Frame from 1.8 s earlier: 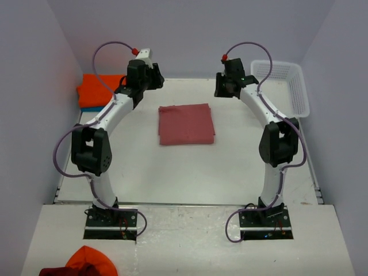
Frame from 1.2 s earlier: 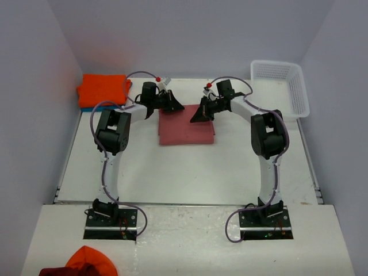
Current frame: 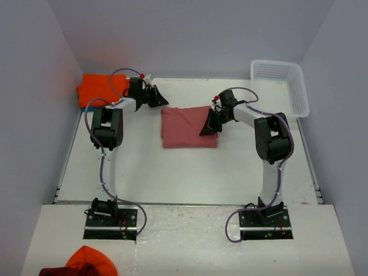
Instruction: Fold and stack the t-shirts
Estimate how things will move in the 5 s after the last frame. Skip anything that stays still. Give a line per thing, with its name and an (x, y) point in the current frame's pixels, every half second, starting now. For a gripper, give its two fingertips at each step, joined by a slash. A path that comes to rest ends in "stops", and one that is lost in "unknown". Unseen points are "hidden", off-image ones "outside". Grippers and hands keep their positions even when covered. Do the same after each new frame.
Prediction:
robot's left gripper: (168, 103)/(168, 103) (174, 102)/(174, 102) (176, 122)/(176, 122) (170, 134)/(170, 134) (169, 134)/(169, 134) (173, 107)/(173, 107) (170, 115)/(170, 115) (162, 115)/(162, 115) (163, 112)/(163, 112) (166, 108)/(166, 108) (160, 110)/(160, 110)
robot's right gripper: (201, 134)/(201, 134) (199, 104)/(199, 104) (203, 117)/(203, 117) (207, 115)/(207, 115) (208, 114)/(208, 114) (208, 107)/(208, 107) (210, 133)/(210, 133) (209, 145)/(209, 145) stops

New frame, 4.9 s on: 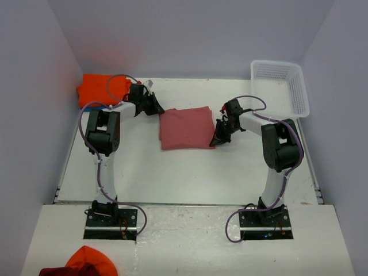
folded pink t-shirt: (187, 129) (186, 128) (186, 128) (186, 128) (186, 128) (187, 128) (198, 127) (199, 125) (175, 107) (156, 97) (142, 90)
robot's left gripper: (164, 111)/(164, 111) (156, 103)/(159, 102) (147, 113)/(157, 110) (150, 130)/(161, 127) (153, 136)/(164, 133) (155, 135)/(166, 132) (171, 132)/(180, 130) (183, 131)/(183, 131) (165, 110)/(165, 110) (138, 83)/(138, 83) (136, 80)/(136, 80)
robot's right gripper: (210, 145)/(210, 145) (210, 145)/(210, 145) (208, 138)/(208, 138) (207, 138)/(207, 138) (208, 138)/(208, 138) (208, 139)/(208, 139) (209, 138)/(209, 138) (211, 139)/(211, 139) (211, 141)/(211, 141) (206, 152)/(206, 152) (204, 159)/(204, 159)

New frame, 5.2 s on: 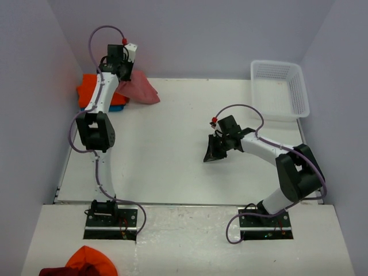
folded pink t-shirt: (137, 88) (119, 78) (109, 70) (108, 78) (107, 83) (107, 83) (106, 83) stops
robot's left gripper: (128, 76)/(128, 76) (110, 68)/(110, 68) (96, 62)/(96, 62) (91, 72)/(94, 72) (73, 60)/(93, 61) (97, 51)/(97, 51) (107, 81)/(107, 81) (100, 91)/(100, 91) (102, 85)/(102, 85) (88, 77)/(88, 77) (93, 92)/(93, 92)
robot's right gripper: (204, 160)/(204, 160) (205, 165)/(205, 165) (204, 165)/(204, 165) stops

